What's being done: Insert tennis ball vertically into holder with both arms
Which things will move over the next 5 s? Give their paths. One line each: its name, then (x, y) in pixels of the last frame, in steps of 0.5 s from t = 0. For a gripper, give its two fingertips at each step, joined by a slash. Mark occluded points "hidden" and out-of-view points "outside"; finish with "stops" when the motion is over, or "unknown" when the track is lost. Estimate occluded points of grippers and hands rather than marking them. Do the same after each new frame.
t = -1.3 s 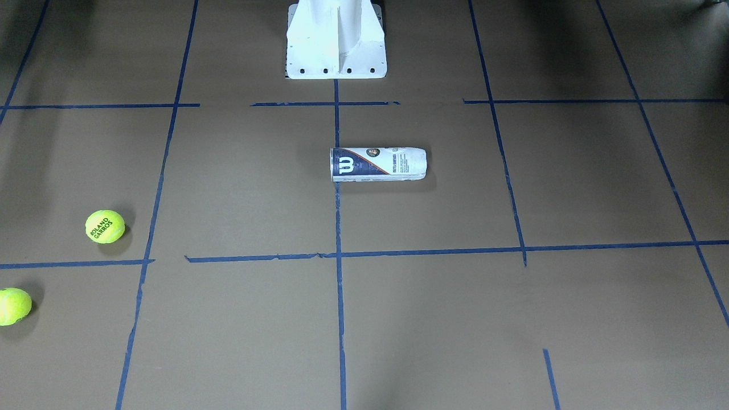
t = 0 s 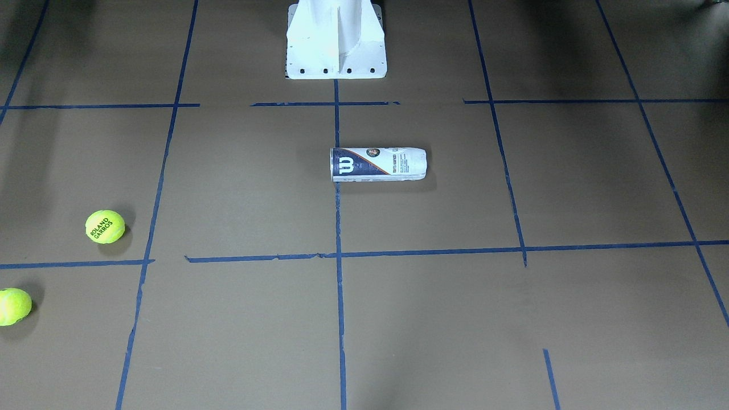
robot's left gripper: outside outside/(700, 139) (607, 192)/(569, 156) (477, 185)/(449, 148) (390, 156)/(373, 124) (346, 156)/(335, 126) (348, 162)/(340, 131) (351, 162)/(344, 132) (346, 170)/(342, 141) (346, 181)/(342, 152) (346, 187)/(342, 159)

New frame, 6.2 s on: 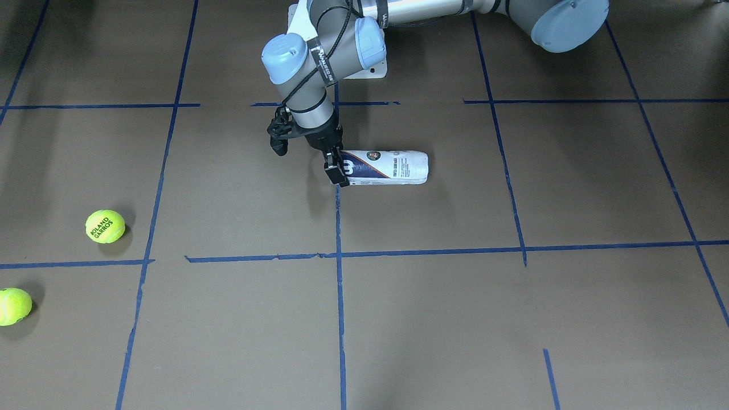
Wilson tennis ball can: (380, 167) (367, 158) (352, 153) (336, 149) (335, 158) (334, 167) (334, 174) (336, 177) stops
robot's left gripper: (345, 185)/(343, 166) (328, 174)/(327, 156) (309, 162)/(304, 141) (307, 156)/(297, 132) (303, 134)/(293, 108) (313, 160)/(303, 134) (323, 174)/(313, 148) (325, 177)/(314, 151) (332, 183)/(319, 157) (336, 186)/(320, 153) (337, 187)/(321, 153)

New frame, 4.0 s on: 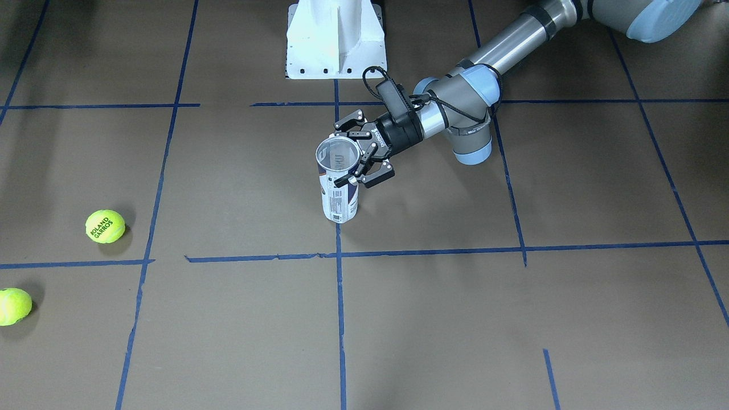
printed yellow tennis ball: (105, 227) (105, 227) (105, 227) (105, 227) (105, 227) (105, 227) (106, 226) (110, 224) (113, 222) (122, 216) (147, 197)
robot's right gripper: outside outside outside outside (22, 170)/outside (88, 216)/(40, 228) (122, 218)/(77, 230) (128, 220)/(85, 231) (126, 224)/(95, 232) (139, 214)/(108, 222) (172, 190)/(139, 196)

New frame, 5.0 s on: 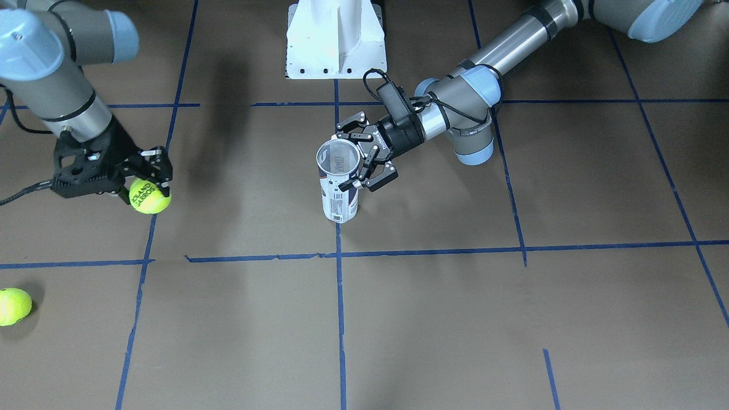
printed yellow tennis ball: (149, 195) (203, 170) (257, 144) (311, 119) (321, 126) (330, 135) (339, 143) (340, 162) (340, 181) (341, 200) (341, 202)
robot's right gripper: (176, 187)/(143, 193) (231, 154)/(197, 158) (285, 126)/(250, 128) (327, 121)/(291, 121) (358, 141)/(321, 139) (359, 145)/(324, 143) (355, 148)/(320, 146) (355, 149)/(318, 146) (364, 145)/(312, 142) (363, 143)/(311, 141) (300, 165)/(244, 168)

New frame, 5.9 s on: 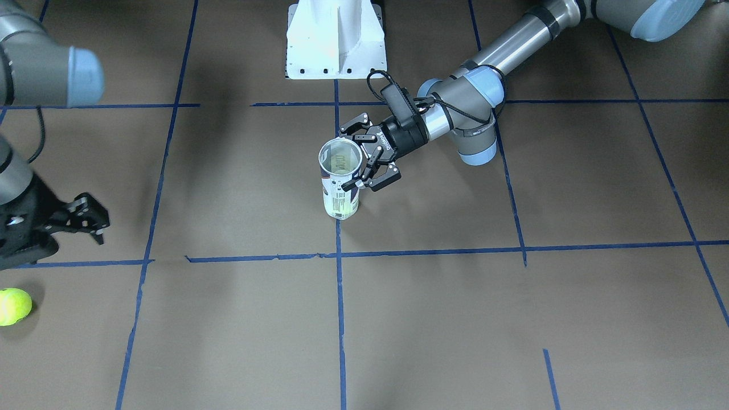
plain yellow tennis ball: (11, 306) (11, 306) (12, 306) (12, 306) (12, 305) (41, 296) (97, 271) (177, 216) (258, 161) (320, 123) (331, 132)
robot's right gripper: (98, 240)/(36, 258) (41, 289)/outside (25, 298)/outside (33, 295)/outside (32, 296)/outside (52, 298)/(14, 313) (121, 267)/(83, 277) (223, 209)/(186, 214) (302, 143)/(265, 145) (344, 124)/(307, 125) (361, 138)/(323, 137)

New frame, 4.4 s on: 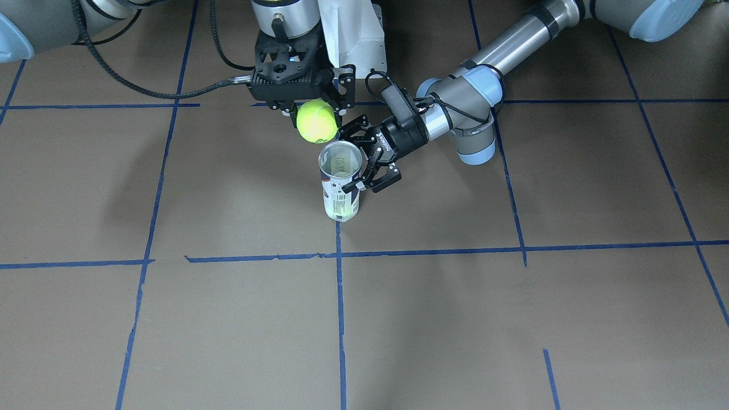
plain yellow tennis ball: (318, 121) (329, 130) (339, 139) (340, 160) (341, 181) stops
robot's left gripper: (341, 191)/(325, 161) (340, 190)/(325, 160) (340, 190)/(324, 160) (339, 189)/(324, 160) (340, 190)/(325, 160) (340, 185)/(322, 151) (340, 178)/(321, 141) (365, 195)/(338, 155) (445, 243)/(407, 205) (549, 282)/(500, 249) (648, 305)/(590, 283)
robot's right gripper: (337, 125)/(300, 125) (359, 135)/(322, 135) (358, 143)/(320, 142) (362, 141)/(311, 140) (364, 138)/(312, 138) (340, 137)/(287, 141) (283, 148)/(228, 156) (208, 167)/(150, 178) (99, 184)/(35, 201) outside outside

